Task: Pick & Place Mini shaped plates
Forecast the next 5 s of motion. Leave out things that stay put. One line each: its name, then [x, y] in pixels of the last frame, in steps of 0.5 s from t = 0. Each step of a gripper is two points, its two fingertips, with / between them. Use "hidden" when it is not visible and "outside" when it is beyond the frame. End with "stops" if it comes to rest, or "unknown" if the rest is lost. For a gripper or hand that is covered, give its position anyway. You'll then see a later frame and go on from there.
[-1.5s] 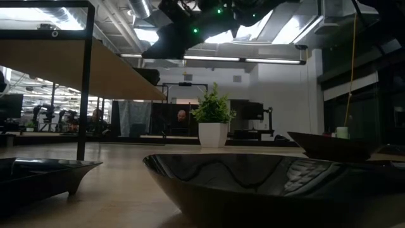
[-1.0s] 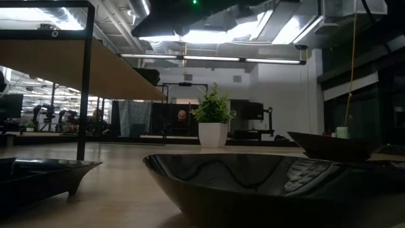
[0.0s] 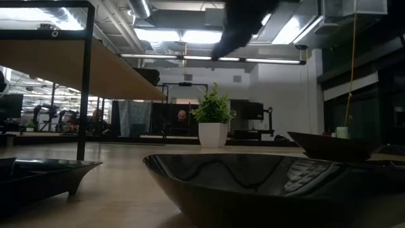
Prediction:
small black bowl: hidden hidden hidden hidden hidden hidden hidden [226, 87] [181, 62] [137, 37] [113, 28]
robot's right gripper: [212, 58]/[212, 59] [275, 93]/[269, 94] [325, 104]/[318, 105] [340, 133]/[334, 131] [342, 151]/[336, 148] [329, 149]/[329, 148] [284, 120]/[284, 120] [221, 72]/[221, 72] [176, 45]/[176, 45] [129, 19]/[129, 19] [115, 26]/[115, 26]

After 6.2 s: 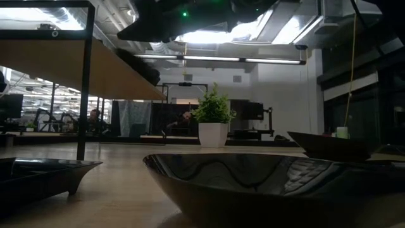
small black bowl: [131, 62] [154, 90] [177, 118] [201, 146] [201, 146] [202, 146] [206, 145] [201, 127] [187, 87] [162, 42] [129, 25]
robot's right gripper: [121, 36]/[122, 36] [136, 54]/[137, 54] [192, 88]/[191, 88] [207, 119]/[203, 114] [204, 141]/[204, 136] [204, 145]/[205, 142] [205, 141]/[206, 141] [198, 118]/[198, 118] [186, 76]/[186, 76] [164, 33]/[164, 33] [137, 23]/[137, 23]

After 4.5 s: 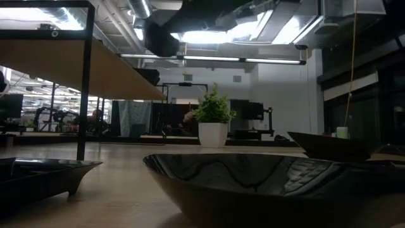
small black bowl: [160, 39] [126, 24] [108, 41] [106, 51] [107, 50] [108, 48] [114, 50] hidden hidden hidden hidden
robot's right gripper: [162, 31]/[162, 31] [135, 23]/[135, 23] [113, 38]/[114, 37] [111, 49]/[111, 49] [122, 60]/[122, 60] [130, 53]/[129, 53] [128, 51]/[128, 49] [130, 54]/[128, 48] [136, 57]/[137, 53] [144, 52]/[145, 53] [167, 41]/[167, 48]

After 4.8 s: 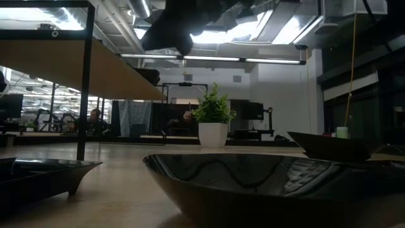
black boat-shaped dish: [335, 146] [335, 146] [335, 146] [335, 146] [335, 146] [335, 146] [335, 147] [317, 147] [285, 112] [247, 82] [197, 59]
robot's right gripper: [144, 41]/[145, 46] [198, 31]/[196, 39] [283, 68]/[278, 78] [313, 107]/[303, 113] [327, 120]/[321, 123] [324, 134]/[320, 135] [318, 142]/[315, 142] [311, 137]/[311, 137] [291, 98]/[290, 98] [239, 60]/[239, 60] [197, 45]/[197, 45]

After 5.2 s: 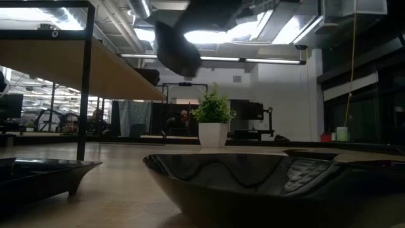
black boat-shaped dish: [177, 49] [149, 24] [129, 10] [119, 21] [118, 37] [121, 45] hidden hidden hidden hidden hidden
robot's right gripper: [176, 32]/[176, 32] [150, 5]/[150, 5] outside [119, 2]/[119, 2] [121, 29]/[121, 29] [123, 35]/[124, 35] [123, 37]/[123, 37] [123, 49]/[125, 48] [152, 22]/[151, 28] [204, 23]/[200, 36] [260, 37]/[254, 53]

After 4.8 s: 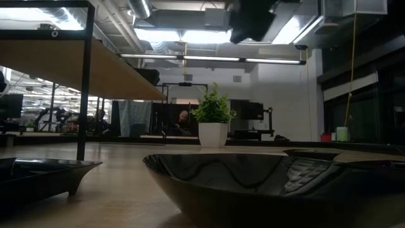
black square mini plate: [312, 155] [312, 155] [312, 155] [312, 155] [303, 142] [291, 126] [280, 109] [260, 69] [236, 36] [208, 22] [181, 8]
robot's right gripper: [239, 23]/[232, 41] [289, 80]/[284, 89] [319, 147]/[315, 147] [308, 153]/[305, 151] [306, 164]/[303, 159] [303, 136]/[303, 135] [280, 97]/[280, 97] [268, 47]/[268, 47] [243, 24]/[243, 24] outside outside

